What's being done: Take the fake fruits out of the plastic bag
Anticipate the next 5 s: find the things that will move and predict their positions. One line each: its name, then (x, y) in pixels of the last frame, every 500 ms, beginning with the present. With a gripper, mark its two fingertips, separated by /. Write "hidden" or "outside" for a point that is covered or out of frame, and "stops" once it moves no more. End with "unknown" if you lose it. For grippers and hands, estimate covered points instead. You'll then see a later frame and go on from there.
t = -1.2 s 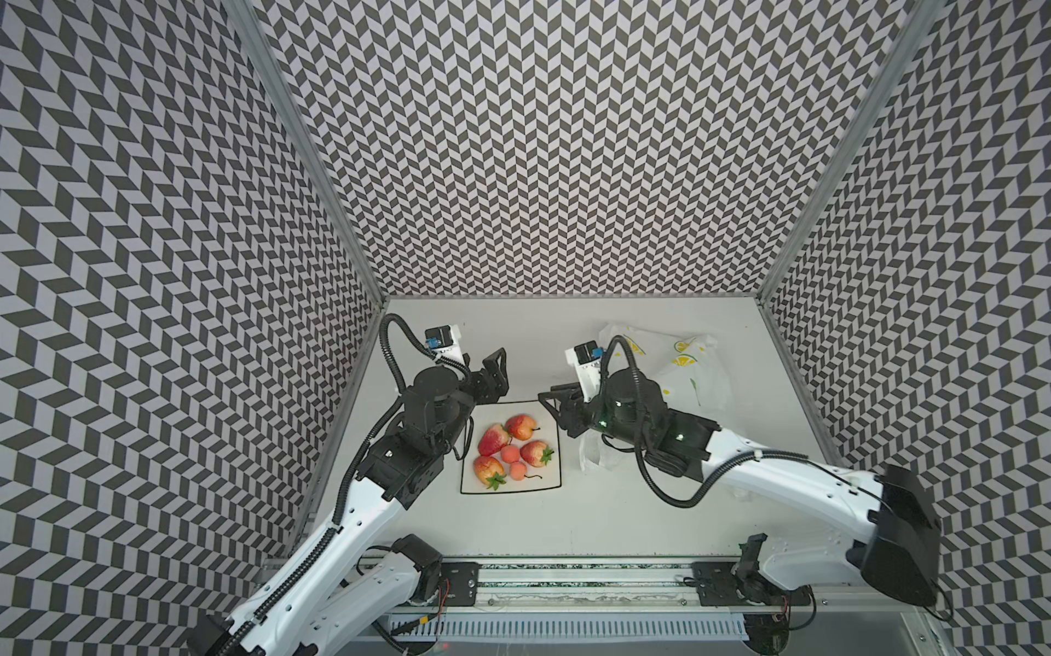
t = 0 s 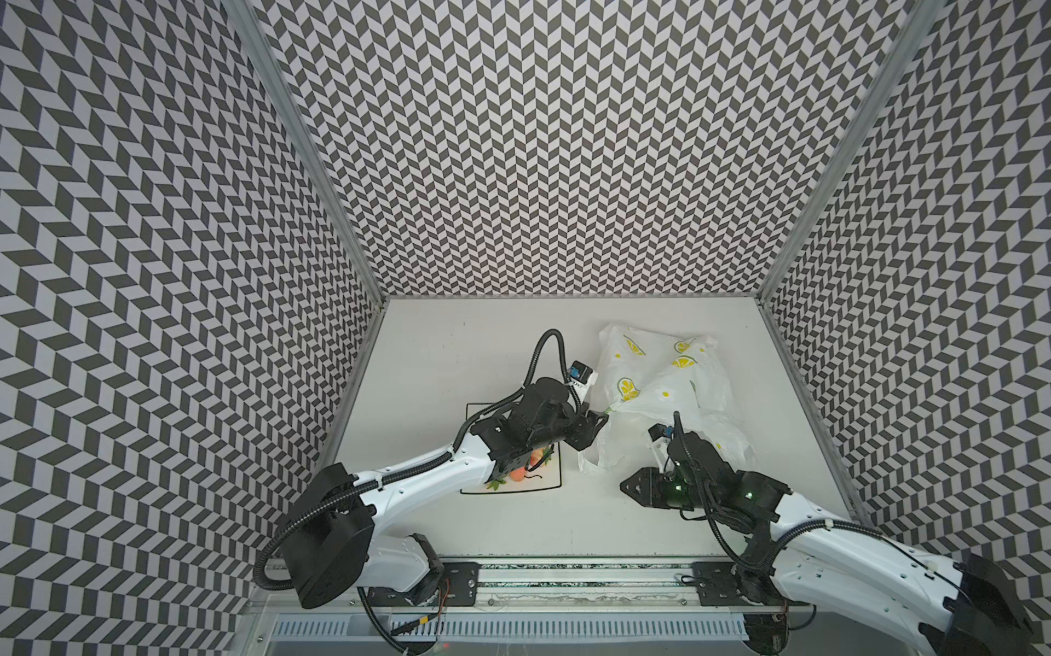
white plastic bag with lemon print: (665, 390) (668, 392) (670, 394) (677, 396) (673, 396) (672, 397) (673, 399) (672, 397) (671, 394) (672, 385) (662, 369)
left gripper: (608, 417)/(596, 410) (615, 414)/(606, 408) (622, 412)/(616, 407) (635, 420)/(627, 414) (633, 418)/(626, 413) (631, 421)/(625, 416) (628, 424)/(622, 418) (624, 421)/(617, 415) (621, 417)/(615, 410) (617, 402)/(611, 397) (610, 388)/(603, 383)
right gripper: (621, 485)/(634, 472) (633, 464)/(639, 450) (645, 443)/(644, 428) (651, 419)/(659, 408) (652, 409)/(661, 397) (648, 406)/(659, 392) (647, 404)/(660, 388) (648, 401)/(661, 386) (647, 404)/(661, 389) (648, 418)/(655, 403) (656, 430)/(654, 416)

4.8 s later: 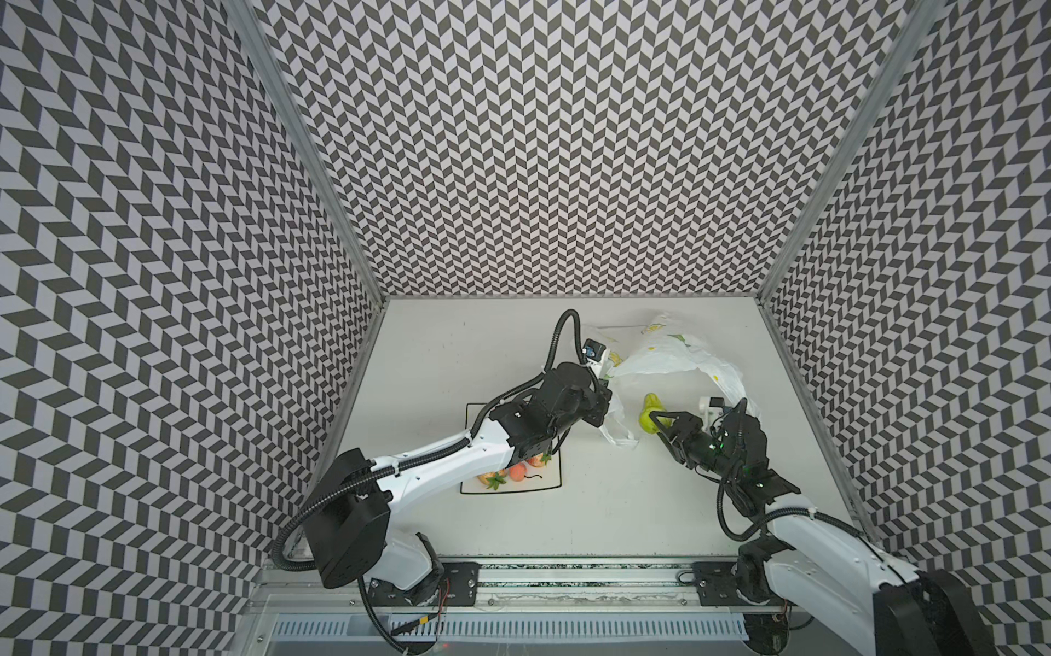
white plastic bag with lemon print: (667, 374) (655, 362) (650, 369) (651, 371) (653, 372) (654, 372) (654, 372) (652, 372) (649, 371) (645, 365) (645, 361)
green pear: (654, 413) (659, 418) (604, 430) (563, 434) (525, 436) (516, 435) (521, 432) stops
left gripper: (611, 389)/(604, 384) (608, 387)/(601, 382) (552, 341)/(522, 341) (509, 342)/(474, 347) (469, 355)/(433, 364) (459, 358)/(424, 369) (458, 356)/(424, 368) (435, 368)/(402, 383) (409, 388)/(376, 404) (421, 390)/(387, 405) (440, 378)/(406, 387)
right gripper: (655, 430)/(652, 413) (657, 431)/(657, 420) (604, 444)/(620, 429) (559, 447)/(579, 431) (517, 449)/(537, 430) (506, 447)/(526, 430) (519, 425)/(537, 415) (615, 414)/(631, 401) (708, 410)/(728, 388) (697, 399)/(713, 380) (702, 375)/(734, 390)

